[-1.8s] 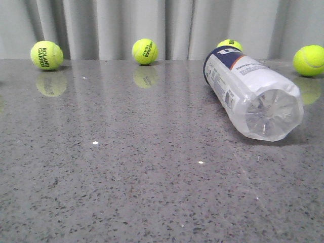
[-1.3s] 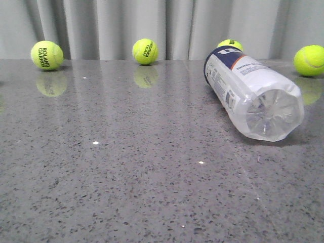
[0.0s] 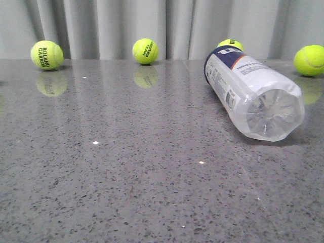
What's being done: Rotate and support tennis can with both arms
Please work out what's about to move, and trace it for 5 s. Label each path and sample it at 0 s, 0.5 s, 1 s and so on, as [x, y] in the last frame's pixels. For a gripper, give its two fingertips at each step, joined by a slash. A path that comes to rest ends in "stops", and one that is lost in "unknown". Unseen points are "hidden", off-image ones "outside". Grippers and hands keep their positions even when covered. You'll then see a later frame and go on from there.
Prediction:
clear tennis ball can with white and blue label: [252, 91] [252, 91] [252, 91] [252, 91] [252, 91] [253, 91] [249, 78] [212, 38] [190, 46] [175, 69] [166, 83]
robot's right gripper: outside outside outside [314, 2]/outside [215, 47]/[257, 54] [206, 80]/[246, 85] [206, 73]/[240, 77] [169, 20]/[190, 17] [146, 37]/[146, 23] [142, 78]/[139, 62] [141, 92]/[138, 75]

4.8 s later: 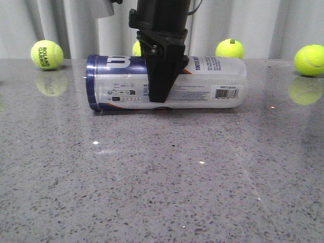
robot's right gripper: [142, 91]/[139, 76] [139, 93]/[137, 75] [138, 72]/[138, 54] [145, 18]/[166, 6] outside outside outside outside outside outside outside

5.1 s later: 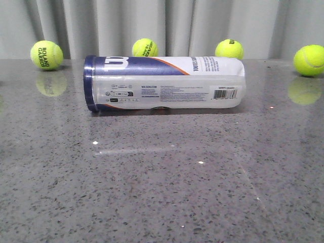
clear tennis ball can with white and blue label: [165, 83] [165, 83] [165, 83] [165, 83] [165, 83] [166, 82] [166, 76] [159, 57] [133, 13] [124, 19] [120, 34]
robot's left gripper: outside outside [11, 52]/[31, 22] [54, 75]/[66, 43] [97, 83]/[107, 50] [108, 76]/[116, 48] [113, 57]/[114, 53] [113, 32]/[114, 28] outside outside outside

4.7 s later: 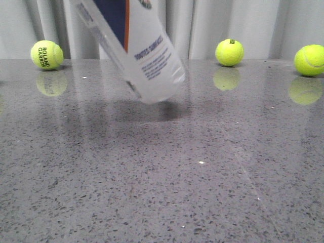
clear tennis ball can with white and blue label: [127, 31] [115, 36] [114, 37] [129, 33] [138, 32] stops

